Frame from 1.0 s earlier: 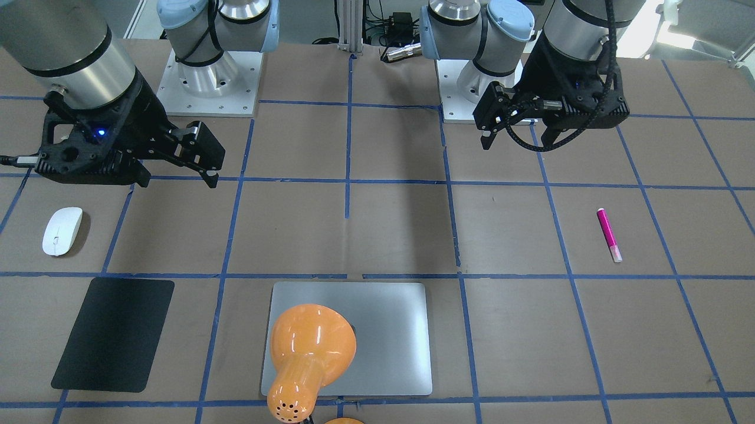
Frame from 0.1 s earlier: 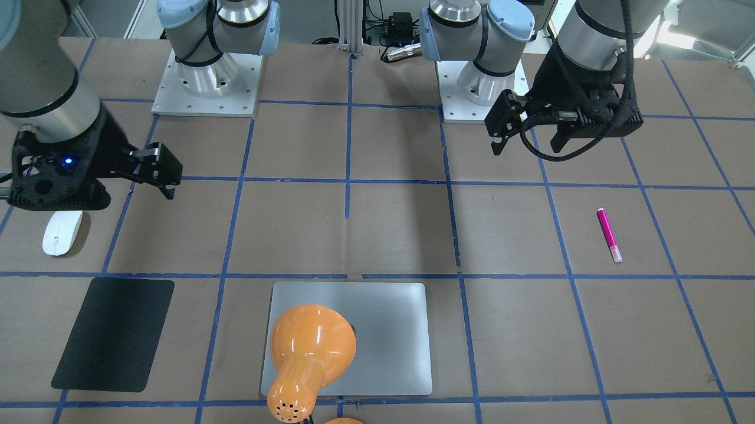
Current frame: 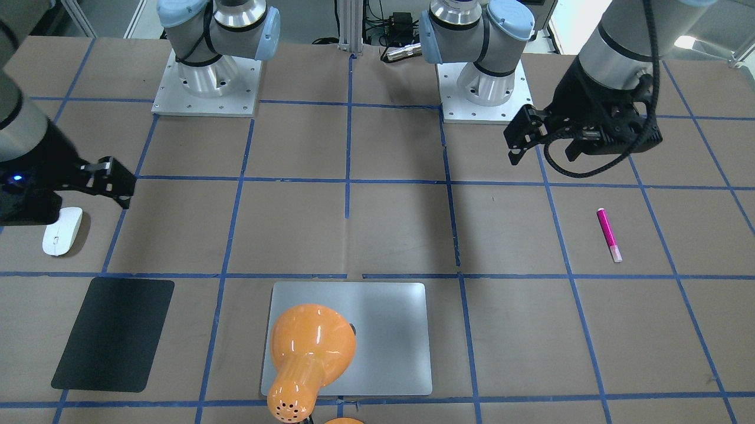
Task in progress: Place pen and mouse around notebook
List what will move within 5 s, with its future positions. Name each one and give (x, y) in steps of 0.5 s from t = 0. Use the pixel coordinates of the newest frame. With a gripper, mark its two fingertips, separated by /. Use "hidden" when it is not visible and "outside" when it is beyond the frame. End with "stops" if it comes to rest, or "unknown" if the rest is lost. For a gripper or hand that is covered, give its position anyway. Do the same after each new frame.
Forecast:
white computer mouse: (63, 231) (63, 231) (63, 231) (63, 231) (63, 231) (47, 246) (57, 274) (92, 311) (116, 337) stops
pink pen: (609, 236) (609, 236) (609, 236) (609, 236) (609, 236) (603, 234) (549, 231) (450, 227) (376, 223) (361, 222) (346, 220)
robot's left gripper: (564, 157)/(512, 160) (626, 208)/(584, 208) (635, 236)/(598, 234) (627, 240)/(593, 239) (619, 243)/(596, 242) (612, 242)/(605, 242) (577, 245)/(572, 248) (465, 243)/(461, 249) (372, 220)/(370, 226) (352, 216)/(351, 223) (360, 209)/(353, 230)
robot's right gripper: (131, 203)/(68, 205) (54, 221)/(1, 220) (77, 221)/(33, 221) (80, 231)/(38, 230) (81, 231)/(46, 231) (66, 236)/(37, 235) (78, 283)/(44, 284) (117, 334)/(84, 335) (136, 329)/(90, 328) (135, 327)/(86, 327) (144, 309)/(92, 309)

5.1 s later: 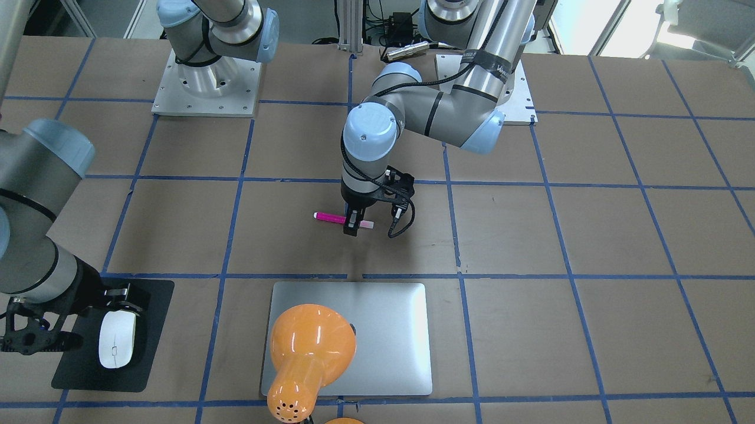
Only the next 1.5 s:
robot's left gripper: (364, 206)/(353, 230) (406, 196)/(366, 208) (466, 173)/(417, 174) (514, 146)/(461, 147)
robot's right gripper: (147, 304)/(94, 304) (183, 231)/(124, 229) (184, 185)/(121, 183) (190, 181)/(128, 180)

